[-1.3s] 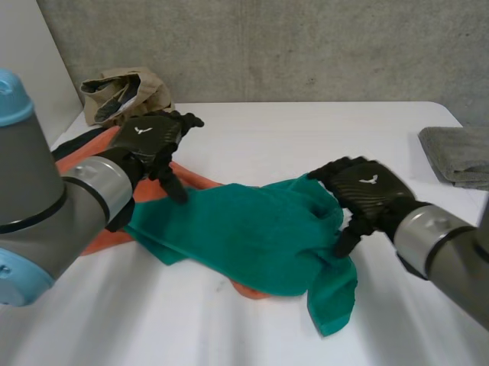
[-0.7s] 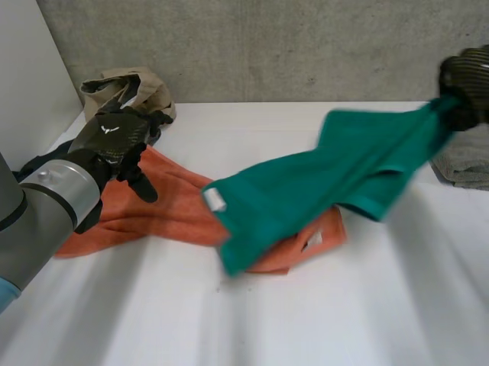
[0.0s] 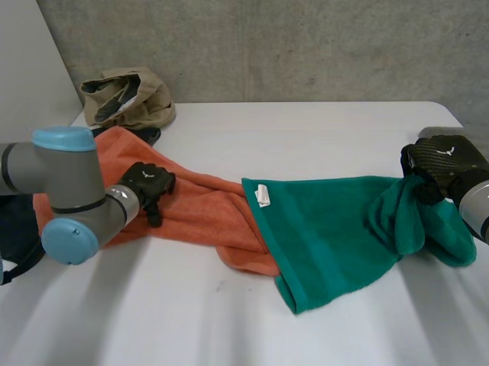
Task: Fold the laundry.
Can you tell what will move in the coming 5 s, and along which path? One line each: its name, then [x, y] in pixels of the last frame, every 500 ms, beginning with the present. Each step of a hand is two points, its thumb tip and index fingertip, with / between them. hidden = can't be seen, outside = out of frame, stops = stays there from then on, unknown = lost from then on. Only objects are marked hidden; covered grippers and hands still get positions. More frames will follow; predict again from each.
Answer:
green towel: [344, 230] [340, 234] [327, 236] [310, 203] [260, 63] [267, 223] [267, 223] [267, 223] [289, 213] [305, 207] [305, 212]
orange towel: [156, 204] [100, 183] [75, 175] stops
left black-gloved robot hand: [156, 224]/[171, 191] [68, 143]/[64, 99] [112, 169]/[121, 104] [264, 233]/[281, 198] [199, 48]/[202, 21] [206, 256]/[225, 204] [151, 244]/[168, 204] [180, 248]/[186, 230] [182, 230]/[189, 211] [177, 221]/[186, 195] [152, 230]/[164, 193]
right black-gloved robot hand: [420, 197]/[406, 172] [405, 200]/[389, 175] [377, 195]/[361, 171] [346, 111]/[322, 78] [396, 79]/[382, 52] [375, 255]/[338, 206] [388, 223]/[355, 160] [361, 227]/[345, 206] [369, 235]/[347, 208] [380, 241]/[351, 203] [400, 236]/[364, 176]

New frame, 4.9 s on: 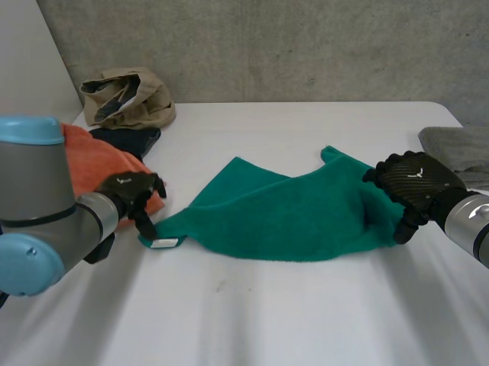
green towel: [304, 213] [308, 210] [291, 197] [277, 138] [279, 161] [281, 191] [280, 194] [281, 191] [294, 204] [305, 156] [293, 89]
left black-gloved robot hand: [151, 237]/[164, 196] [154, 202]/[161, 181] [186, 120]/[192, 100] [169, 48]/[173, 25] [167, 143]/[177, 116] [165, 222]/[180, 182] [156, 232]/[171, 184] [149, 235]/[158, 206] [131, 217]/[142, 197] [120, 226]/[138, 201] outside
right black-gloved robot hand: [400, 240]/[364, 180] [401, 218]/[368, 160] [341, 203]/[305, 155] [359, 92]/[344, 65] [373, 149]/[359, 124] [390, 212]/[374, 175] [408, 223]/[394, 171] [405, 224]/[394, 188] [428, 221]/[413, 200] [469, 243]/[437, 218] outside

